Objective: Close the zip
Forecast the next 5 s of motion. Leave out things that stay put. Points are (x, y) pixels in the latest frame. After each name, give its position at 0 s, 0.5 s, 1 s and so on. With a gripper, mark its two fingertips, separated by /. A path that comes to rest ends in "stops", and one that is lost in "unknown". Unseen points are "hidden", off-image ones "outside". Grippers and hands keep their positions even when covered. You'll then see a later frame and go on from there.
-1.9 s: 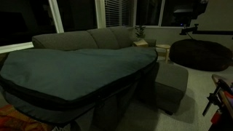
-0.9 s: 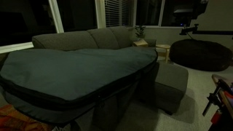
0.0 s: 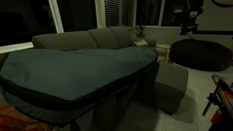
gripper: (184, 30)/(190, 26) (176, 37)/(183, 33) (167, 46)/(175, 42) (153, 52)/(158, 50) (143, 63)/(145, 62) (138, 73)/(138, 73) (131, 77)/(129, 78) (123, 83)/(119, 86) (116, 87)/(111, 91) (113, 94)/(107, 99) (111, 99)/(104, 105)

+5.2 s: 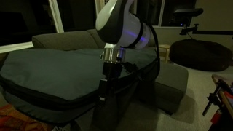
gripper: (111, 100)/(103, 106) (110, 98)/(101, 105) (110, 98)/(100, 104) (109, 100)/(102, 105) (109, 102)/(103, 106) (109, 101)/(98, 108) (108, 102)/(97, 109) (107, 101)/(96, 108) (106, 104)/(99, 108) (103, 107)/(102, 108) (102, 107)/(101, 108)

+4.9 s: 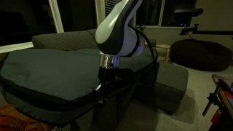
black zipper pull: (102, 103) (106, 98) (111, 94) (116, 90) (120, 88) (124, 86) (127, 83) (128, 82) stops
gripper: (103, 107)/(101, 108) (102, 107)/(101, 107) (107, 99)/(107, 99) (120, 90)/(119, 90) (122, 88)/(122, 89) (125, 87)/(124, 87) (130, 84)/(130, 85) (131, 84)/(130, 84) (131, 83)/(130, 83) stops

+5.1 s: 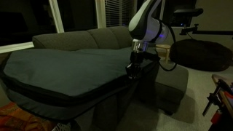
black zipper pull: (129, 81) (127, 86) stops
gripper: (131, 82)/(131, 82) (143, 70)/(139, 70) (150, 63)/(144, 63) (151, 63)/(144, 63) (149, 65)/(143, 65) (149, 70)/(143, 70) (146, 73)/(142, 73) (142, 77)/(138, 76) (140, 82)/(136, 81) (138, 84)/(133, 82) (135, 89)/(130, 88)

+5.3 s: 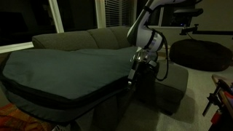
gripper: (134, 91)/(129, 89) (131, 91)/(127, 90) (129, 91)/(127, 91) (129, 91)/(128, 90) (131, 85)/(131, 85) (135, 81)/(134, 81) (137, 82)/(134, 82) (136, 81)/(131, 80) (136, 82)/(131, 81) (135, 83)/(130, 82) (134, 84)/(129, 83)

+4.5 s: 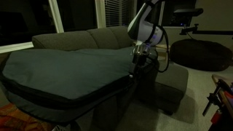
gripper: (135, 83)/(131, 82) (134, 84)/(130, 83) (132, 84)/(127, 83) (130, 83)/(125, 83) (131, 87)/(126, 87) (130, 90)/(127, 90) (128, 90)/(128, 90) (129, 90)/(128, 90) (130, 91)/(128, 91) (132, 91)/(127, 91) (131, 88)/(126, 88)

